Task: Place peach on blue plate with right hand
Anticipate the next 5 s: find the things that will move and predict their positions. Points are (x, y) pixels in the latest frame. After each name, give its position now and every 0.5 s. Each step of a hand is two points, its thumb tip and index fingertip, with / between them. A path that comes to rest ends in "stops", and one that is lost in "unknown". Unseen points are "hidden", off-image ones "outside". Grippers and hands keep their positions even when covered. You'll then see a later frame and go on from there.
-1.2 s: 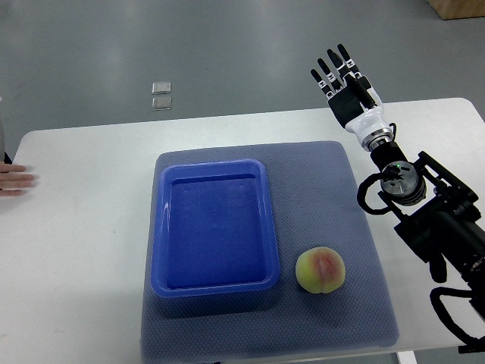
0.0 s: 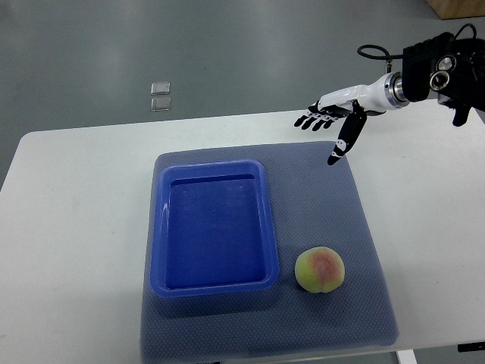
yellow-red peach: (321, 270) (321, 270) (321, 270) (321, 270) (320, 271) (329, 217) (340, 150) (319, 98) (217, 142) (200, 204) (204, 205)
right robot hand: (330, 164)/(296, 125) (362, 204)/(308, 167) (351, 255)/(299, 217) (348, 287)/(298, 247) (335, 293)/(292, 252) (339, 238)/(301, 200) (348, 170)/(312, 135) (328, 120)/(288, 82) (224, 161)/(193, 129) (204, 220)/(179, 193) (207, 217)/(180, 186)

